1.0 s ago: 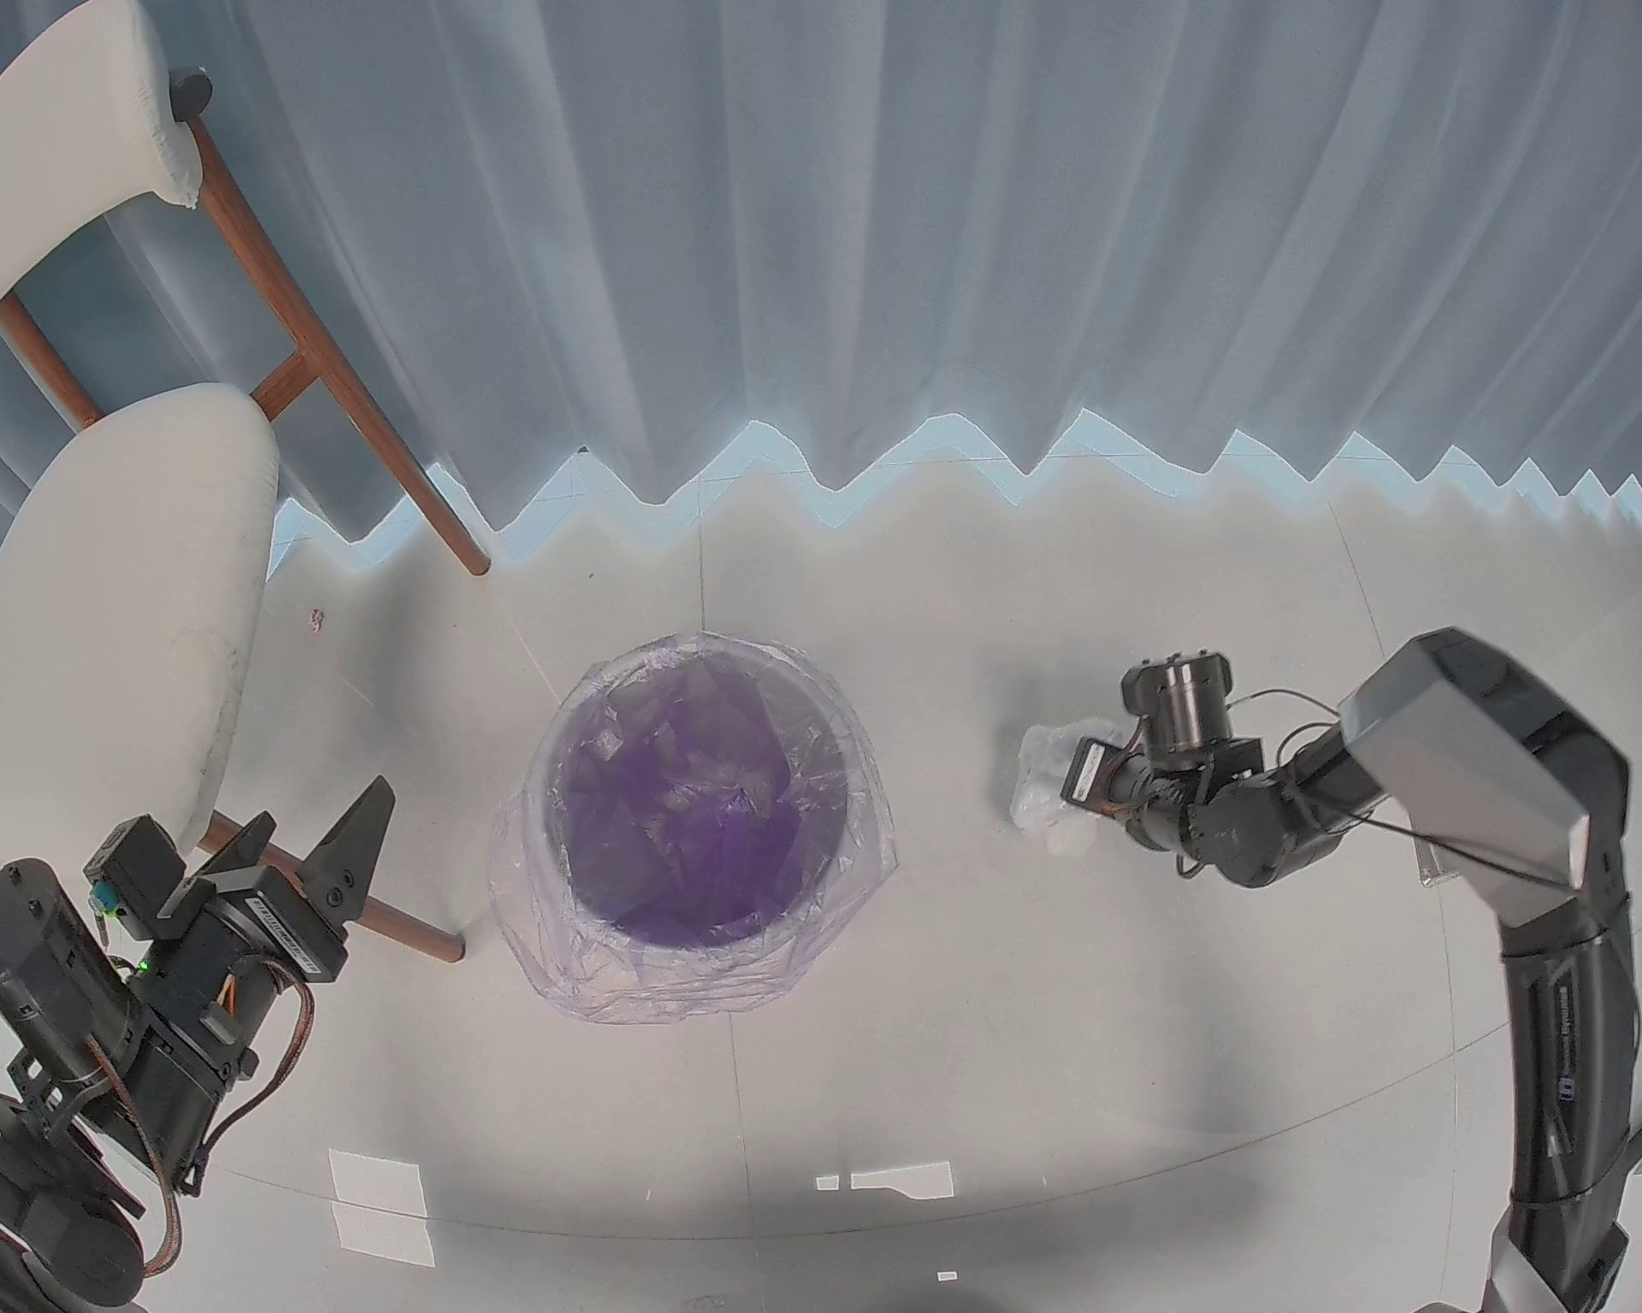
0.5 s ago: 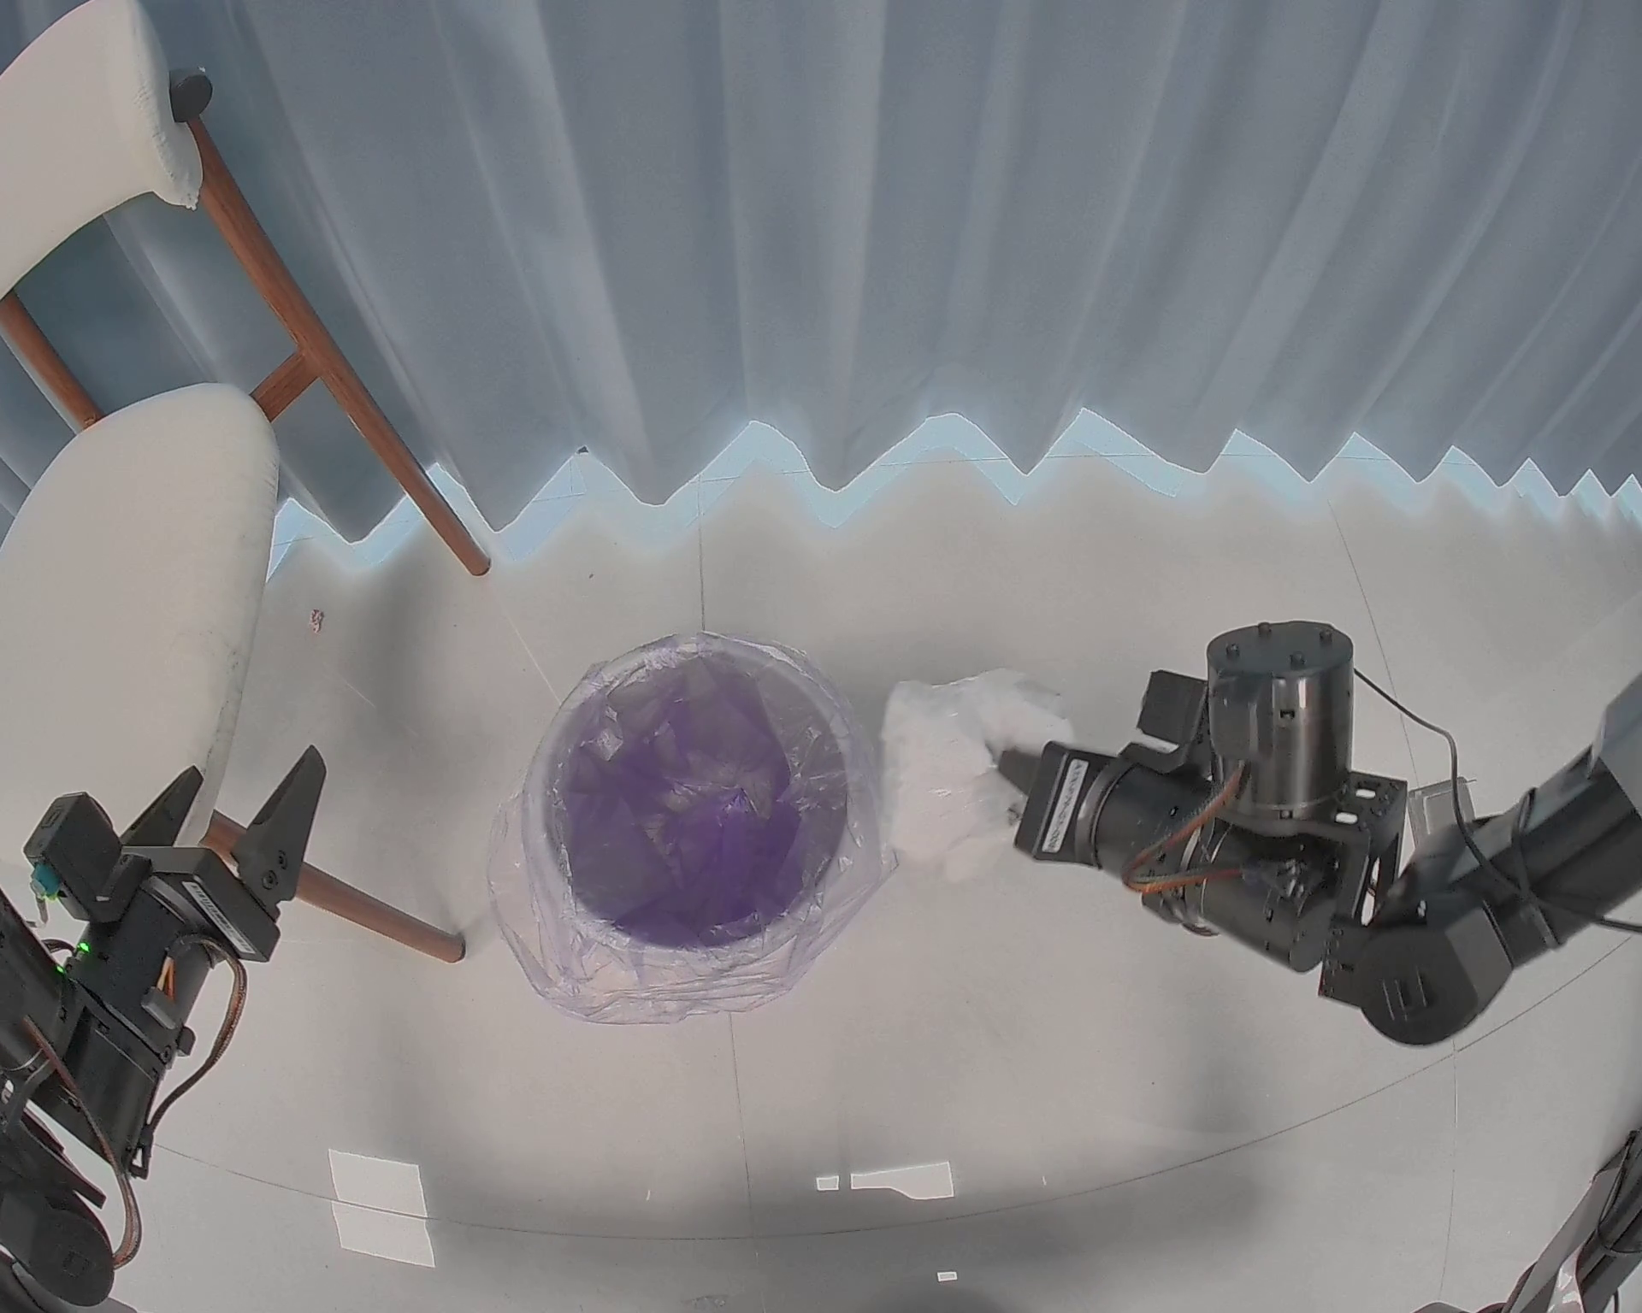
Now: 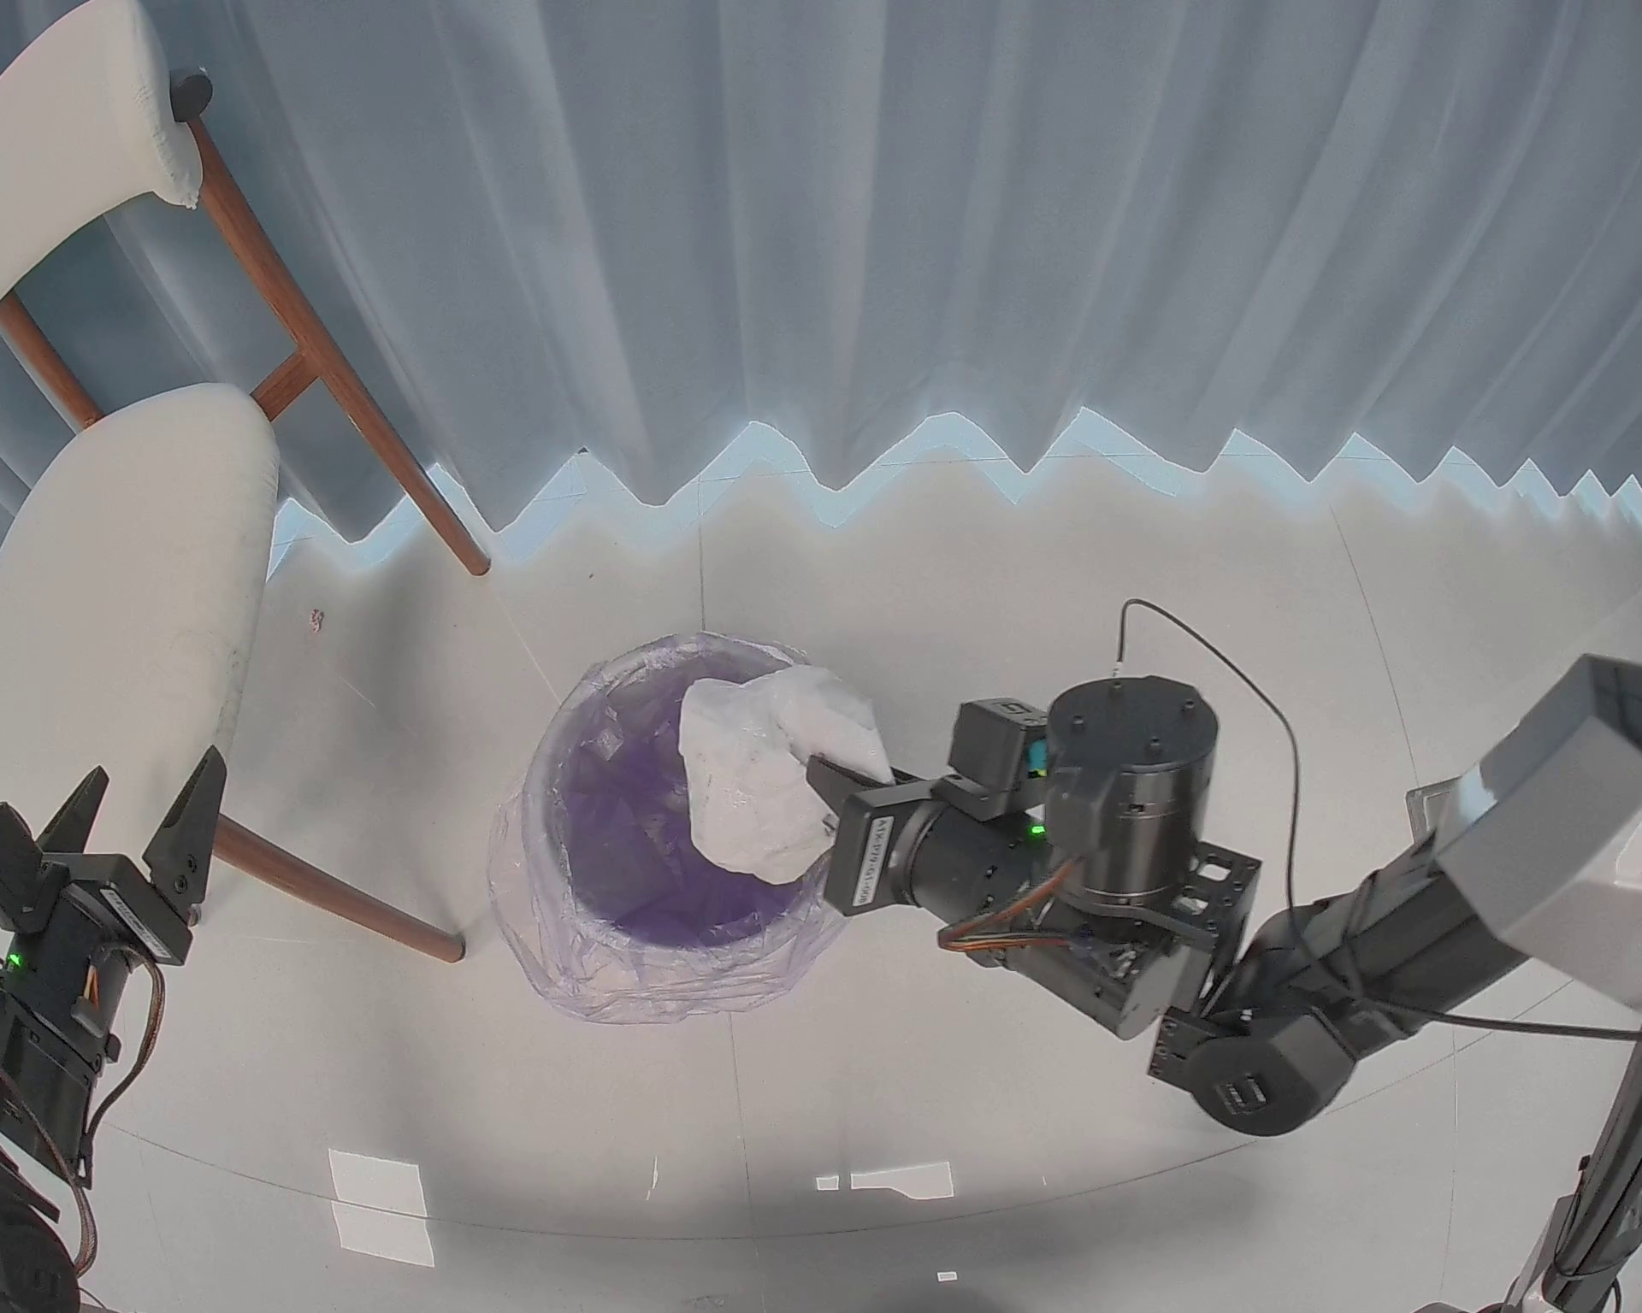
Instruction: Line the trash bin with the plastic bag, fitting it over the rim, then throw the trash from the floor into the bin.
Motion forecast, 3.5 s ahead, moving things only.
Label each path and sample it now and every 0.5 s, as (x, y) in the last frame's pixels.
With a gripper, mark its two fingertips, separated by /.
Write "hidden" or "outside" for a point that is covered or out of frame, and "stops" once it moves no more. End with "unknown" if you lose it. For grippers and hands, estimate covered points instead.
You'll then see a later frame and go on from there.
crumpled white tissue: (780, 772) (706, 795) (729, 864) stops
robot's left gripper: (99, 772)/(208, 756) (60, 851)/(168, 851) (3, 866)/(101, 872) outside/(87, 876) (25, 941)/(126, 960) (58, 1083)/(167, 1108) (124, 1120)/(250, 1202) (106, 1118)/(228, 1194)
robot's right gripper: (815, 775)/(827, 774) (737, 797)/(748, 795) (661, 765)/(796, 750) (976, 620)/(1108, 635) (1434, 676)/(1519, 696) (1570, 993)/(1639, 950) (1513, 1130)/(1590, 1046) (1526, 1126)/(1608, 1049)

